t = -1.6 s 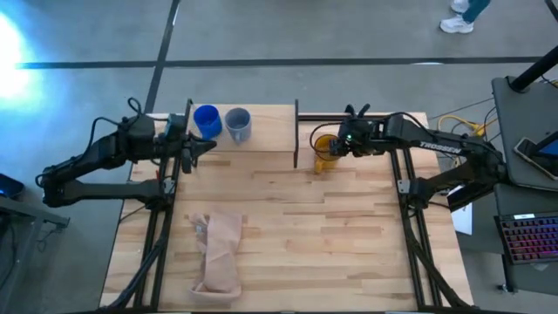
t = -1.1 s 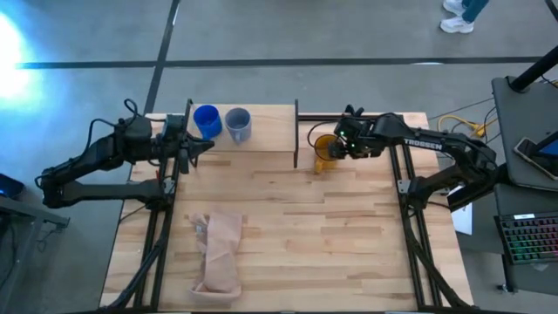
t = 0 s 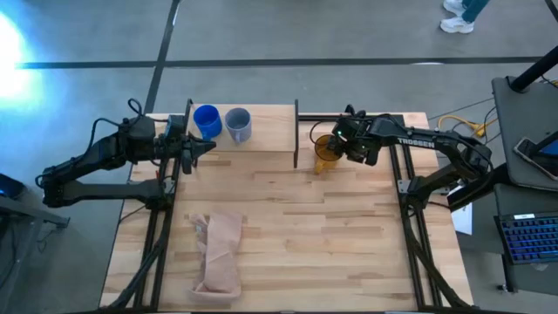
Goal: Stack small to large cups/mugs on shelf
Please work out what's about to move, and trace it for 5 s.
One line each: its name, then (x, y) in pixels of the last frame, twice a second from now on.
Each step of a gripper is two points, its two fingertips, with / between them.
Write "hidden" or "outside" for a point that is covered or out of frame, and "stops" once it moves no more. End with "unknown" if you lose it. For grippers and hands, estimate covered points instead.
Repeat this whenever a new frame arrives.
amber glass mug: (327, 153) (327, 155) (326, 157) (327, 156) (328, 149) (322, 141) (288, 133) (281, 124) stops
robot's right gripper: (335, 154)/(345, 158) (336, 156)/(340, 157) (337, 158)/(338, 158) (338, 153)/(338, 153) (340, 145)/(340, 145) (334, 135)/(334, 135) (300, 123)/(300, 123) (289, 118)/(290, 118) stops

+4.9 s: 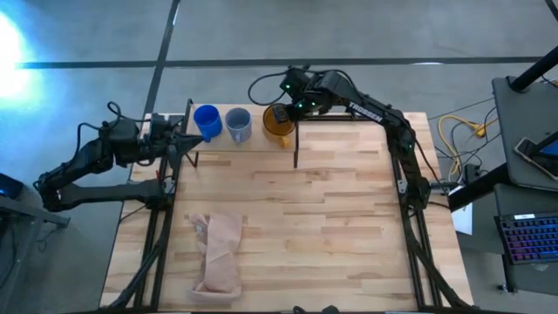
robot's left gripper: (211, 139)/(211, 139) (210, 139)/(210, 139) (209, 139)/(209, 139) (209, 139)/(209, 139) (205, 132)/(205, 132) (184, 124)/(184, 124) (178, 153)/(178, 153) (179, 168)/(179, 168) (165, 152)/(165, 152) (184, 162)/(183, 162) (205, 181)/(205, 181)
robot's right gripper: (290, 118)/(290, 118) (288, 118)/(289, 117) (285, 117)/(290, 116) (286, 105)/(291, 104) (295, 85)/(300, 82) (315, 89)/(317, 86) (311, 140)/(311, 135) (300, 135)/(300, 131) (351, 124)/(351, 120) (357, 137)/(357, 133) (362, 154)/(362, 149)

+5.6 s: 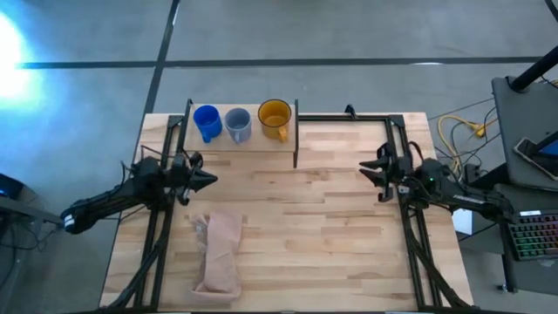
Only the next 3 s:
robot's left gripper: (218, 181)/(218, 181) (224, 184)/(224, 184) (227, 188)/(227, 188) stops
robot's right gripper: (360, 168)/(360, 163) (352, 175)/(352, 172) stops

